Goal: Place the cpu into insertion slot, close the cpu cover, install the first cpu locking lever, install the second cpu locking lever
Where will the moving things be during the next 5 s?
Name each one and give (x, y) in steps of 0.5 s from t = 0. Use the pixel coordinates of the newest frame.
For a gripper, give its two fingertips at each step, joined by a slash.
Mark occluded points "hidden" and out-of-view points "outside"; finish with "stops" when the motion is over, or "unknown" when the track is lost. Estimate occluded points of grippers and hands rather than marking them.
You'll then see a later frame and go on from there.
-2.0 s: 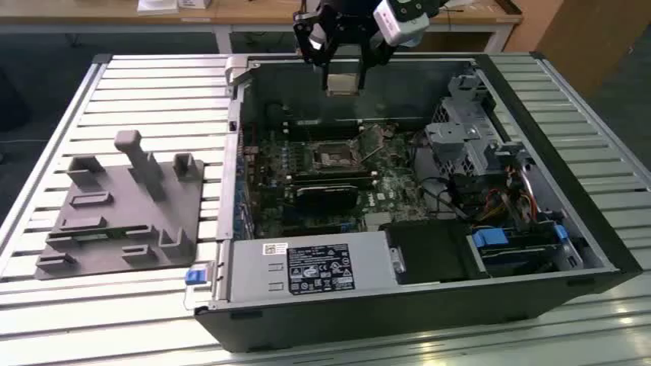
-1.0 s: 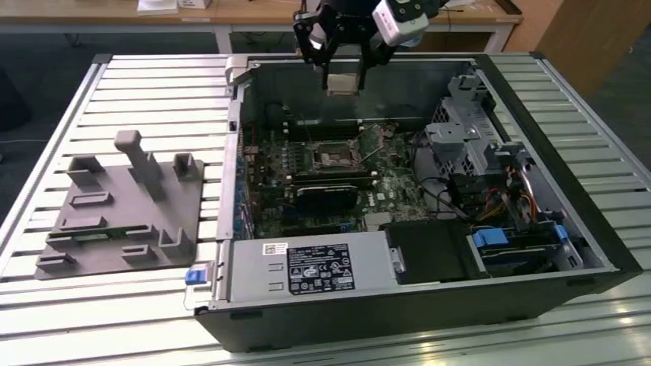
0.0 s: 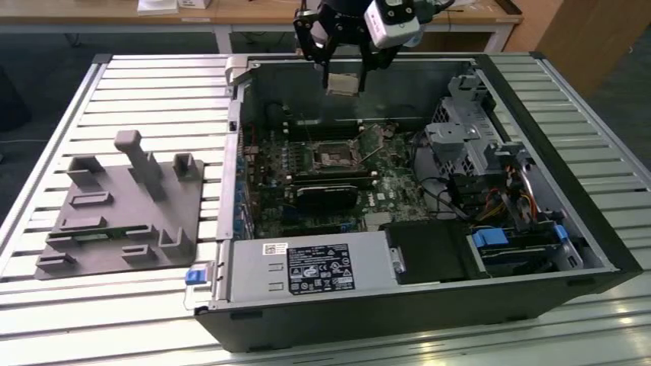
gripper: (357, 95)/(327, 92) (358, 96)/(328, 92) (358, 97)/(329, 91) (359, 99)/(330, 91) (360, 100)/(332, 91) (360, 101)/(333, 90) (360, 103)/(335, 90) (360, 104)/(336, 90) stops

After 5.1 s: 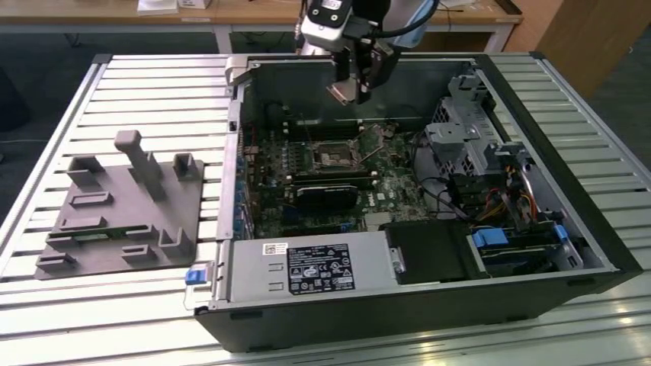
silver cpu chip: (345, 91) (345, 93) (345, 94) (345, 96) (345, 99) (345, 102) (345, 106) (345, 110) (344, 113) (344, 116) (344, 119)
gripper: (360, 109)/(342, 91) (359, 110)/(344, 92) (358, 112)/(344, 93) (357, 114)/(345, 95) (356, 117)/(346, 98) (355, 122)/(347, 102) (354, 126)/(347, 106) (354, 130)/(348, 110) (356, 133)/(349, 113) (354, 135)/(348, 115) (353, 138)/(348, 119)

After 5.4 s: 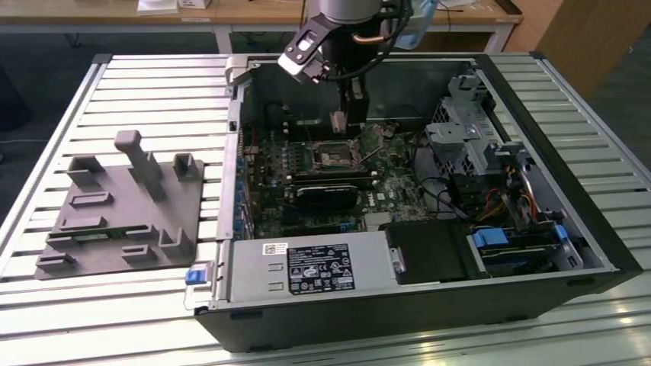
silver cpu chip: (344, 121) (343, 125) (342, 128) (342, 131) (340, 135) (339, 138) (338, 140) (338, 142) (337, 144) stops
gripper: (351, 140)/(347, 121) (350, 143)/(346, 124) (349, 147)/(345, 128) (348, 150)/(344, 131) (346, 152)/(341, 134) (345, 155)/(340, 137) (344, 158)/(339, 139) (342, 159)/(338, 141) (341, 161)/(337, 143) stops

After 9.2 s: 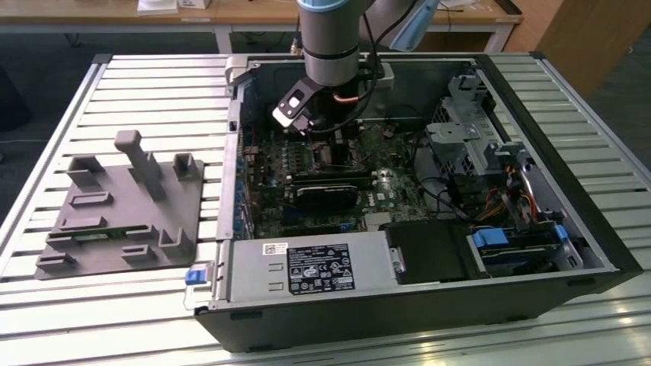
gripper: (338, 172)/(334, 151) (338, 171)/(334, 151) (338, 168)/(335, 148) (338, 165)/(335, 148) (337, 161)/(336, 153) (337, 158)/(337, 157) (337, 156)/(337, 156) (337, 155)/(337, 155) (337, 154)/(337, 154) (337, 151)/(337, 151) (337, 148)/(337, 147)

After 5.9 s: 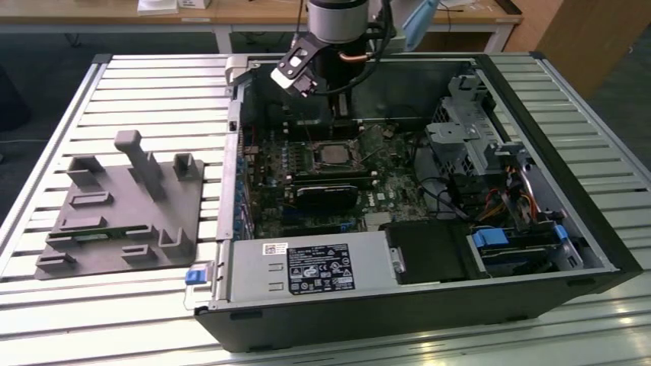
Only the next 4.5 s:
gripper: (338, 139)/(338, 139) (339, 141)/(339, 141) (338, 142)/(338, 142) (339, 141)/(338, 141) (339, 137)/(339, 137) (339, 137)/(339, 137) (340, 138)/(340, 138) (345, 137)/(345, 137) (353, 137)/(353, 137) (359, 137)/(358, 137)

